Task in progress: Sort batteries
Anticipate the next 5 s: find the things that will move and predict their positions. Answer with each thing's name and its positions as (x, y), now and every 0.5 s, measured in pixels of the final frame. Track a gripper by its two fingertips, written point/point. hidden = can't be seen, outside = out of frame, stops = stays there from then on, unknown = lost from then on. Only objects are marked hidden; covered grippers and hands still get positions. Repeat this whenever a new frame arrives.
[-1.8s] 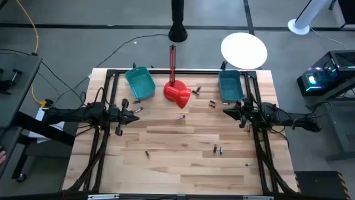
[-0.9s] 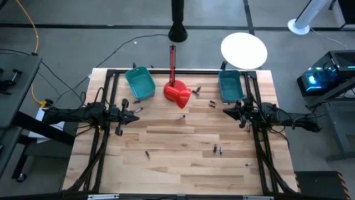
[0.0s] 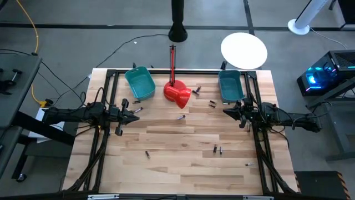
robot's right gripper: (223, 111)/(223, 111) (223, 111)/(223, 111) (223, 111)/(223, 111) (227, 101)/(227, 101) (232, 137)/(232, 137) (226, 151)/(226, 151) (224, 152)/(224, 152) (221, 149)/(227, 148) (219, 152)/(225, 151) (228, 137)/(228, 137) (235, 92)/(237, 92)

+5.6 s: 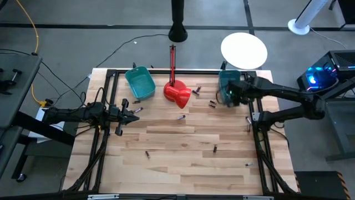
silver battery: hidden hidden hidden hidden hidden hidden (226, 103) (226, 104) (226, 104) (226, 109) (227, 118)
robot's right gripper: (237, 103)/(243, 101) (238, 116)/(243, 114) (244, 117)/(247, 114) (250, 118)/(250, 118) (248, 120)/(248, 120) (246, 106)/(246, 106) (245, 96)/(245, 96) (238, 92)/(238, 92) (242, 97)/(242, 97) (241, 99)/(245, 98) (241, 101)/(246, 100)

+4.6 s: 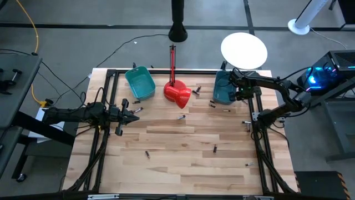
silver battery: (226, 111) (227, 120) (228, 128) (228, 134) hidden hidden hidden hidden hidden hidden hidden
silver battery: (245, 101) (245, 101) hidden hidden hidden hidden (224, 87) hidden hidden hidden hidden
robot's right gripper: (241, 99)/(246, 99) (241, 101)/(246, 100) (243, 101)/(243, 101) (245, 90)/(245, 90) (231, 95)/(234, 95) (224, 124)/(228, 121) (228, 144)/(230, 138) (226, 139)/(227, 134) (220, 133)/(220, 133) (225, 100)/(225, 99) (228, 103)/(235, 101)

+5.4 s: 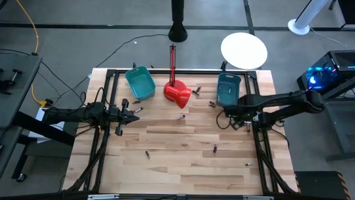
dark teal bin: (228, 90) (228, 90) (226, 87) (222, 84) stops
silver battery: (221, 99) hidden hidden (222, 94) (226, 92) stops
silver battery: (230, 91) (232, 91) (227, 88) (223, 85) (228, 89) stops
silver battery: (246, 122) (246, 122) (246, 122) (247, 122) (248, 121) hidden hidden hidden hidden (223, 94) (223, 94)
robot's right gripper: (242, 123)/(248, 118) (246, 124)/(248, 118) (245, 125)/(245, 118) (244, 125)/(244, 121) (242, 117)/(242, 117) (223, 88)/(225, 88) (226, 105)/(233, 100) (247, 131)/(253, 126) (240, 129)/(247, 128) (238, 121)/(245, 124) (247, 127)/(253, 129)

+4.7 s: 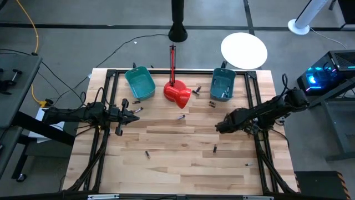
robot's right gripper: (240, 124)/(246, 127) (250, 127)/(257, 129) (241, 127)/(248, 129) (244, 126)/(251, 128) (245, 125)/(251, 127) (232, 129)/(239, 130) (236, 131)/(243, 132) (237, 132)/(244, 134) (235, 130)/(242, 131) (227, 124)/(228, 124) (226, 88)/(228, 89)

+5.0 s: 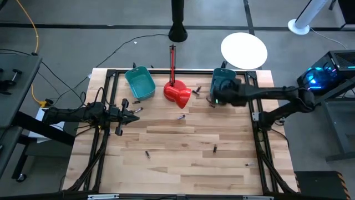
silver battery: (249, 164) (249, 164) (249, 164) hidden hidden hidden hidden hidden (223, 90) stops
robot's right gripper: (226, 88)/(228, 89) (214, 99)/(220, 98) (242, 165)/(245, 159) (251, 171)/(251, 163) (250, 166)/(251, 162) (228, 139)/(228, 138) (227, 83)/(229, 83) (213, 95)/(219, 92) (210, 142)/(218, 139) (211, 150)/(218, 149) (176, 127)/(177, 126)

